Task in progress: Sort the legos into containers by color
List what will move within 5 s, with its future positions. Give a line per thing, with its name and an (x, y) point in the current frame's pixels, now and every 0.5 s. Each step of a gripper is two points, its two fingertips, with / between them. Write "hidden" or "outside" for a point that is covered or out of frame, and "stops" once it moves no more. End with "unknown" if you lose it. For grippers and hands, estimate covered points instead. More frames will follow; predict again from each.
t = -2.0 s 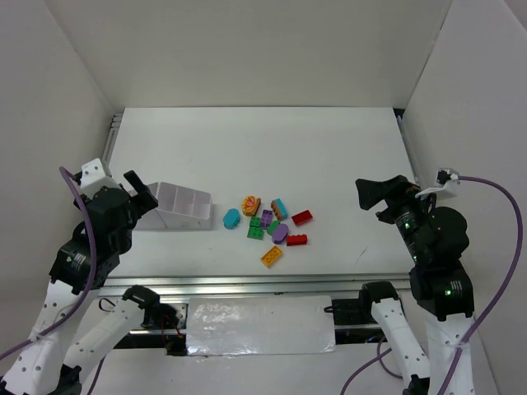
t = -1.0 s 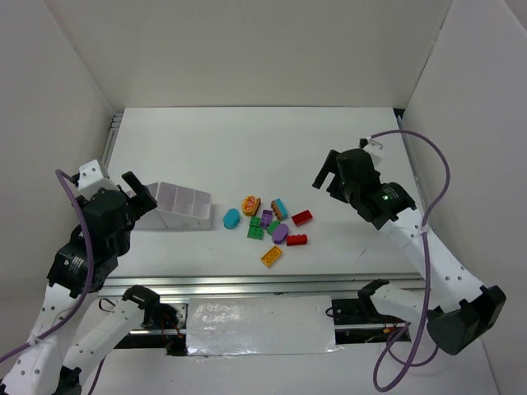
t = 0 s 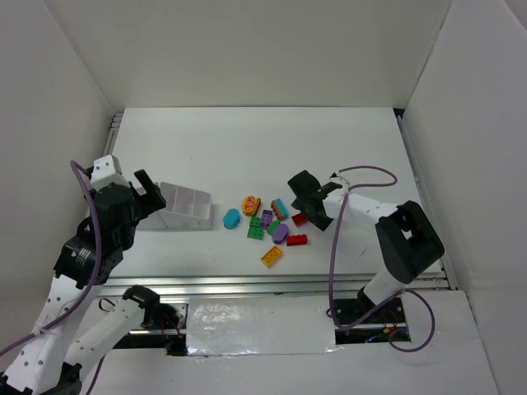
red rectangular brick: (302, 217) (302, 219) (302, 213) (302, 206) (285, 203) (264, 208) hidden (245, 206) hidden (208, 188) hidden
robot's left gripper: (126, 198)/(157, 186) (129, 197)/(160, 186) (130, 197)/(161, 186) (140, 195)/(171, 187) (206, 193)/(226, 198) (240, 213)/(253, 220) (244, 213)/(258, 219) (244, 214)/(248, 215) (241, 212)/(246, 213) (204, 199)/(210, 198) (192, 198)/(199, 197)
robot's right gripper: (302, 208)/(320, 223) (303, 211)/(317, 225) (307, 212)/(314, 220) (308, 204)/(315, 212) (287, 192)/(296, 199) (265, 192)/(275, 197) (252, 195)/(263, 199) (244, 194)/(255, 197) (233, 191)/(260, 198) (282, 171)/(306, 184) (285, 180)/(312, 191)

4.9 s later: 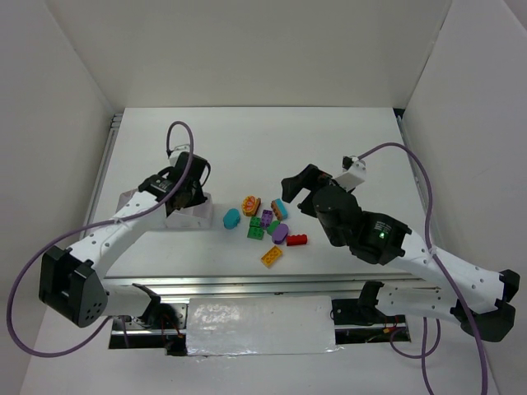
long red brick: (296, 239) (296, 239) (296, 239) (296, 239) (296, 239) (296, 239) (296, 239) (297, 239) (297, 239) (298, 237) (289, 219)
robot's left gripper: (192, 198)/(199, 197) (195, 209)/(201, 207) (196, 210)/(203, 209) (195, 212)/(204, 211) (182, 200)/(210, 195) (168, 209)/(198, 206) (173, 211)/(202, 211) (176, 212)/(204, 213) (175, 212)/(204, 212) (175, 212)/(204, 212) (159, 210)/(189, 206)
robot's right gripper: (285, 180)/(311, 191) (286, 181)/(313, 192) (284, 181)/(311, 192) (284, 182)/(311, 193) (283, 201)/(312, 208) (291, 240)/(319, 240) (291, 245)/(318, 242) (285, 242)/(311, 238) (288, 240)/(309, 239) (290, 237)/(310, 236) (281, 221)/(302, 217)

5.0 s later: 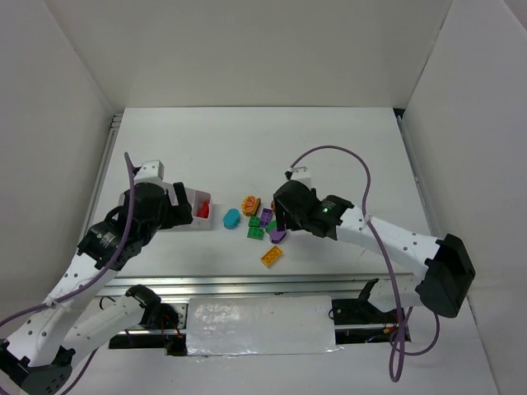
long red brick: (289, 218) (240, 181) (215, 196) (202, 205) stops
robot's left gripper: (159, 210)/(189, 206) (133, 213)/(163, 202) (126, 214)/(156, 201) (130, 212)/(160, 200) (132, 211)/(162, 199) stops
robot's right gripper: (281, 221)/(302, 217) (226, 187)/(245, 177) (208, 207)/(215, 188) (199, 211)/(204, 192) (199, 212)/(204, 193) (197, 212)/(203, 192) (199, 210)/(207, 190) (220, 209)/(242, 202) (237, 226)/(261, 226) (243, 226)/(265, 229) (249, 230)/(263, 232)

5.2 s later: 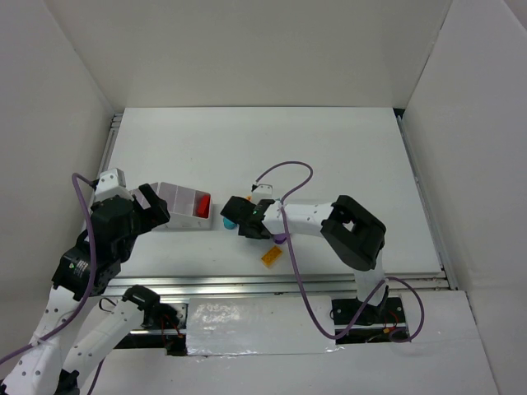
robot's left gripper: (134, 211)/(164, 201) (134, 211)/(164, 201) (130, 212)/(159, 201) (118, 216)/(147, 202) (114, 218)/(142, 202) (119, 217)/(147, 202) stops
robot's right gripper: (248, 230)/(262, 232) (240, 231)/(254, 231) (217, 217)/(230, 211) (174, 199)/(184, 188) (177, 202)/(187, 191) (176, 202)/(187, 190) (174, 202)/(186, 188) (222, 193)/(250, 191) (241, 222)/(263, 225) (240, 228)/(263, 231) (240, 217)/(262, 221)

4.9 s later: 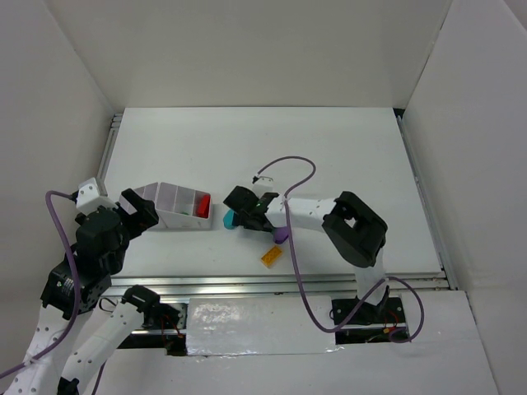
robot's left gripper: (122, 215)/(151, 201) (122, 215)/(151, 201) (122, 215)/(151, 201) (120, 215)/(149, 201) (118, 215)/(147, 201) (118, 215)/(147, 201) (119, 215)/(148, 201) (141, 209)/(171, 200) (147, 209)/(176, 202) stops
robot's right gripper: (241, 220)/(263, 224) (244, 218)/(261, 221) (250, 223)/(260, 224) (221, 211)/(231, 211) (175, 196)/(186, 196) (173, 197)/(192, 197) (189, 202)/(214, 200) (256, 220)/(284, 222) (271, 226)/(298, 232) (272, 232)/(291, 235) (268, 230)/(287, 231)

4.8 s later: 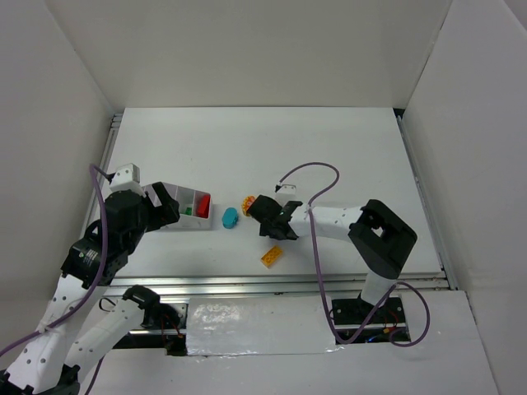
small green brick: hidden hidden hidden (239, 220) (238, 219) (236, 218) (230, 217) (233, 237) (228, 241) hidden hidden
purple oval brick: hidden hidden hidden hidden (247, 221) (245, 221) (238, 222) (243, 241) (241, 245) (255, 236) (270, 228)
robot's left gripper: (147, 210)/(177, 202) (148, 210)/(177, 202) (158, 209)/(187, 203) (195, 208)/(217, 203) (223, 218)/(240, 215) (235, 220)/(241, 219) (227, 215)/(235, 217) (237, 235)/(239, 242) (235, 238)/(235, 246) (236, 236)/(236, 244) (219, 203)/(228, 207)
robot's right gripper: (269, 230)/(288, 232) (266, 232)/(285, 231) (262, 230)/(282, 227) (241, 226)/(261, 219) (235, 231)/(254, 221) (230, 231)/(248, 220) (231, 244)/(252, 227) (253, 246)/(260, 226) (240, 249)/(241, 240) (250, 250)/(249, 242) (265, 233)/(270, 226)

